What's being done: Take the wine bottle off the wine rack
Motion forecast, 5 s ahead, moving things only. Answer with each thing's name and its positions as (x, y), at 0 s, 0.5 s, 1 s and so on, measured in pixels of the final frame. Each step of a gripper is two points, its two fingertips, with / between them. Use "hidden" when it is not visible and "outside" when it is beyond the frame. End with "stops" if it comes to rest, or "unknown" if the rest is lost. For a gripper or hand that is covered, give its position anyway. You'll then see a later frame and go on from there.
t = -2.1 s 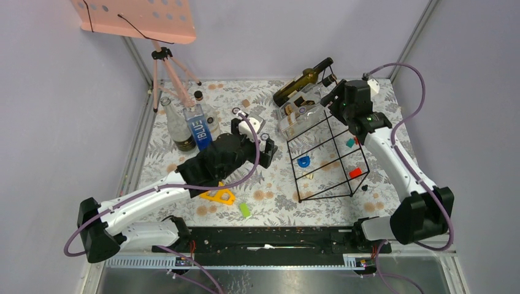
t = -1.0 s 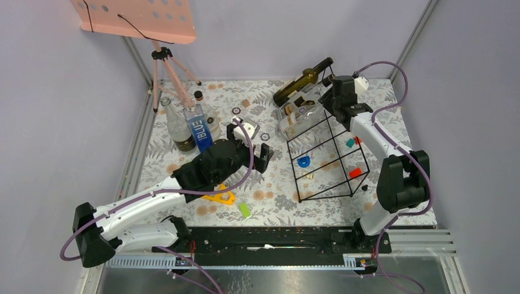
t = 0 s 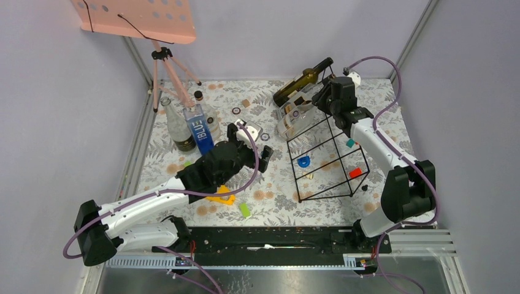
round clear glass bottle: (300, 119) (296, 119) (285, 129) (283, 132) (278, 134) (270, 140) (249, 129) (236, 130) (227, 130) stops
robot's left gripper: (250, 136)/(272, 150) (248, 138)/(270, 153) (244, 136)/(267, 150) (242, 137)/(265, 150) (254, 137)/(275, 154) (234, 129)/(258, 142) (198, 135)/(224, 143) (193, 140)/(220, 148) stops
robot's right gripper: (314, 97)/(321, 101) (304, 100)/(312, 102) (290, 106)/(298, 106) (285, 110)/(293, 109) (279, 111)/(287, 109) (267, 115)/(275, 112) (243, 105)/(251, 101) (227, 108)/(235, 105) (217, 108)/(225, 105) (208, 106)/(221, 102) (208, 91)/(230, 86)

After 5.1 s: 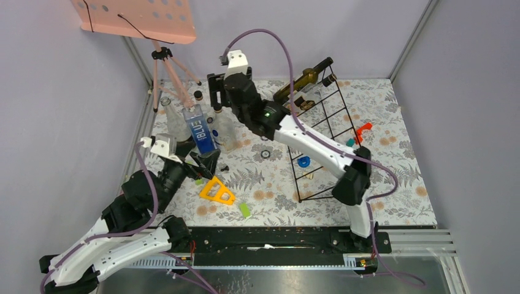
square clear bottle with black and gold label: (305, 101) (305, 101) (305, 101) (305, 101) (305, 101) (305, 101) (305, 101) (303, 100) (298, 100) (279, 105) (277, 109)
robot's left gripper: (195, 142)/(220, 149) (217, 143)/(241, 153) (223, 145)/(247, 157) (223, 146)/(246, 158) (224, 147)/(247, 159) (222, 147)/(245, 159) (222, 148)/(245, 160) (224, 151)/(246, 163) stops
robot's right gripper: (212, 89)/(235, 84) (288, 80)/(309, 86) (310, 82)/(325, 94) (318, 83)/(332, 96) (321, 70)/(333, 83) (320, 75)/(332, 87) (322, 78)/(329, 86) (320, 79)/(326, 84) (309, 77)/(316, 81) (281, 78)/(290, 78) (274, 81)/(283, 79)

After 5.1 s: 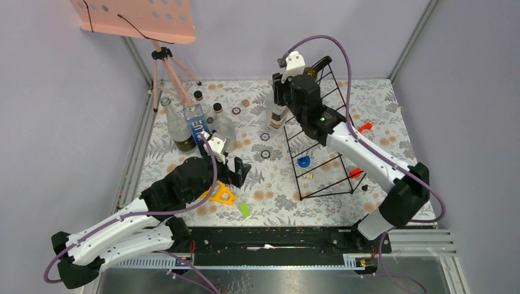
square clear bottle with black and gold label: (277, 110) (274, 136) (276, 155) (277, 167) stops
robot's left gripper: (228, 153)/(250, 165) (229, 153)/(251, 164) (227, 151)/(250, 161) (229, 152)/(252, 161) (230, 152)/(253, 161) (230, 151)/(254, 160) (232, 144)/(255, 153) (248, 138)/(268, 153) (264, 143)/(282, 159) (272, 139)/(289, 148) (275, 141)/(282, 144)
robot's right gripper: (274, 85)/(283, 82) (269, 113)/(277, 108) (270, 135)/(278, 130) (269, 151)/(277, 144) (266, 156)/(286, 141) (272, 154)/(293, 139) (283, 139)/(304, 129) (297, 139)/(320, 133) (303, 138)/(327, 134) (304, 143)/(327, 139) (304, 146)/(328, 141)

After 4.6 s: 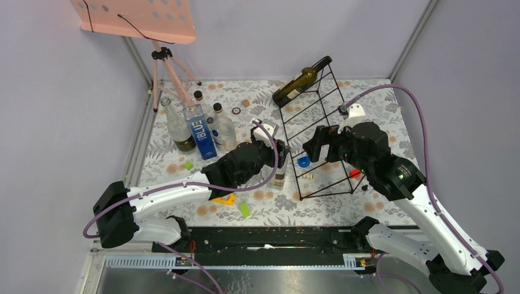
square clear bottle with black and gold label: (277, 168) (273, 166) (243, 144) (236, 141) stops
robot's left gripper: (275, 139)/(288, 146) (272, 140)/(279, 143) (235, 120)/(242, 121) (224, 119)/(249, 123) (219, 120)/(244, 123) (209, 130)/(234, 136) (200, 152)/(225, 158) stops
robot's right gripper: (304, 145)/(328, 140) (304, 146)/(328, 141) (303, 148)/(326, 143) (302, 149)/(325, 145) (302, 145)/(326, 141) (297, 126)/(322, 127) (299, 107)/(322, 113) (308, 72)/(327, 84) (309, 62)/(324, 76) stops

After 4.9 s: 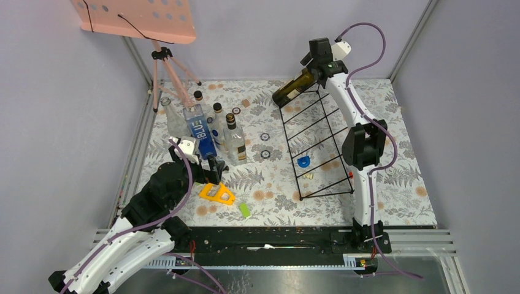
dark green wine bottle: (300, 84) (300, 84) (300, 84) (300, 84) (300, 84) (300, 84) (299, 83) (288, 77) (271, 74) (260, 88) (253, 101)
robot's right gripper: (309, 63)/(323, 76) (311, 63)/(324, 75) (313, 62)/(322, 70) (313, 61)/(322, 71) (316, 65)/(322, 72) (316, 65)/(321, 70) (316, 62)/(321, 67) (301, 56)/(308, 60) (274, 50)/(282, 50) (251, 66)/(259, 63) (247, 82)/(255, 79)

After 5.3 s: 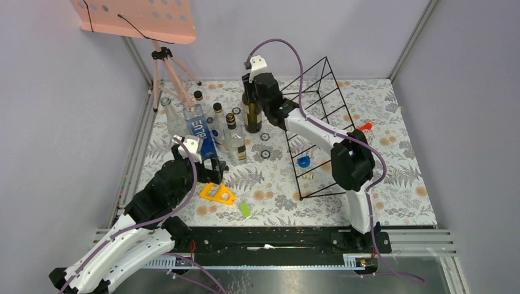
dark green wine bottle: (252, 107) (243, 113) stops
robot's left gripper: (200, 155)/(225, 161) (200, 155)/(225, 162) (200, 155)/(225, 162) (200, 155)/(225, 161) (200, 155)/(225, 161) (197, 158)/(222, 162) (191, 152)/(217, 152) (190, 149)/(217, 146) (187, 148)/(214, 142) (185, 143)/(214, 140) (181, 136)/(210, 133)
robot's right gripper: (246, 87)/(253, 85) (235, 93)/(242, 90) (233, 95)/(240, 92) (228, 89)/(241, 83) (227, 80)/(245, 73) (238, 83)/(262, 74) (278, 111)/(303, 106) (301, 147)/(327, 142) (308, 161)/(333, 156) (303, 156)/(328, 151) (315, 140)/(342, 136)

